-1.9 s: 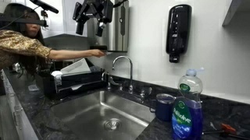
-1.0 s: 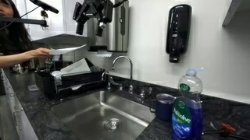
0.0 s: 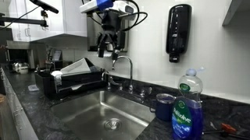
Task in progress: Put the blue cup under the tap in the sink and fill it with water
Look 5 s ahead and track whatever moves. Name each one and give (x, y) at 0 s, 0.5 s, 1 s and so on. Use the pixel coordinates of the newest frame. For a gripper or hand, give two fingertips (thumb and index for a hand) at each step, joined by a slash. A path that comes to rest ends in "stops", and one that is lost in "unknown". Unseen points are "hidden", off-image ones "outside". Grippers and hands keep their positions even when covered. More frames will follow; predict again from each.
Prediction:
white paper towel: hidden hidden hidden hidden (2, 72) (2, 71) (3, 70) (2, 64) (4, 62) hidden hidden
hand on the right: outside outside outside (7, 66)/(7, 68) (7, 65)/(7, 68) (7, 65)/(7, 68) (7, 65)/(6, 68) (3, 63)/(2, 66) outside outside outside
gripper: (114, 60)/(101, 58) (125, 70)/(116, 67) (132, 83)/(125, 79) (135, 89)/(128, 83) (134, 96)/(129, 90) (139, 104)/(135, 97) (146, 107)/(142, 101) (150, 106)/(145, 100) (155, 107)/(150, 101) (154, 109)/(152, 106) (154, 108)/(153, 107)

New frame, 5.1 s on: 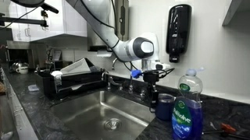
blue mug: (164, 107) (157, 102) (148, 97) (133, 98) (127, 106) (125, 115) (125, 116) (125, 117) (127, 124) (131, 124) (131, 124)
white paper towel: hidden hidden hidden (11, 69) (15, 65) (5, 58) (6, 48) (5, 46) (6, 46) stops
white mug: (23, 70) (23, 70) (23, 70) (23, 70) (16, 67) (5, 60) (5, 55) stops
hand on the right: outside outside (9, 64)/(9, 66) (19, 65)/(21, 67) (19, 62)/(21, 63) (8, 54)/(8, 56) (5, 45)/(5, 47) (5, 40)/(6, 43) (7, 40)/(7, 43) stops
gripper: (153, 108)/(153, 107) (152, 106)/(151, 105) (138, 98)/(137, 97) (122, 98)/(121, 97) (119, 108)/(117, 107) (115, 118)/(114, 117) (117, 118)/(116, 117) (117, 119)/(116, 118) (120, 126)/(119, 124) (124, 127)/(122, 124) (130, 119)/(123, 114)

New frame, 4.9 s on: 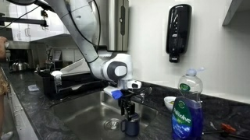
gripper: (129, 122)/(123, 116) (131, 104)/(121, 99) (133, 90)/(120, 87) (139, 84)/(123, 84) (146, 82)/(130, 86) (145, 82)/(130, 85) (146, 80)/(131, 84) (148, 84)/(134, 88) (153, 84)/(140, 90) (154, 87)/(142, 93) (154, 89)/(143, 95)

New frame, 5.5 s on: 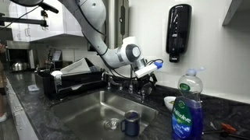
chrome tap handle: (146, 91) (146, 91) (146, 91) (145, 92) (144, 92) (142, 92) stops
gripper: (154, 91)/(143, 97) (153, 92)/(141, 98) (152, 92)/(140, 97) (150, 91)/(138, 97) (146, 92)/(133, 97) (143, 92)/(130, 97) (140, 93)/(127, 98) (138, 92)/(125, 97) (141, 84)/(126, 89) (136, 77)/(119, 80) (120, 75)/(102, 72)

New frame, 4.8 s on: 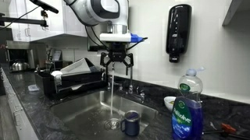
gripper: (126, 75)/(108, 75) (115, 74)/(98, 70) (119, 82)/(104, 77) (122, 85)/(108, 80) (125, 88)/(111, 84) (130, 90)/(117, 88) (134, 92)/(120, 90) (135, 92)/(121, 91) (135, 91)/(121, 90) (137, 90)/(124, 91) (140, 90)/(126, 92)

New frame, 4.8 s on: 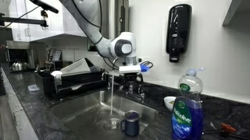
gripper: (138, 90)/(125, 91) (141, 90)/(128, 92) (142, 90)/(129, 93) (144, 90)/(130, 94) (145, 91)/(132, 95) (147, 92)/(134, 96) (148, 92)/(135, 96) (149, 92)/(135, 96) (146, 91)/(130, 94) (135, 87)/(118, 89) (125, 81)/(108, 82)

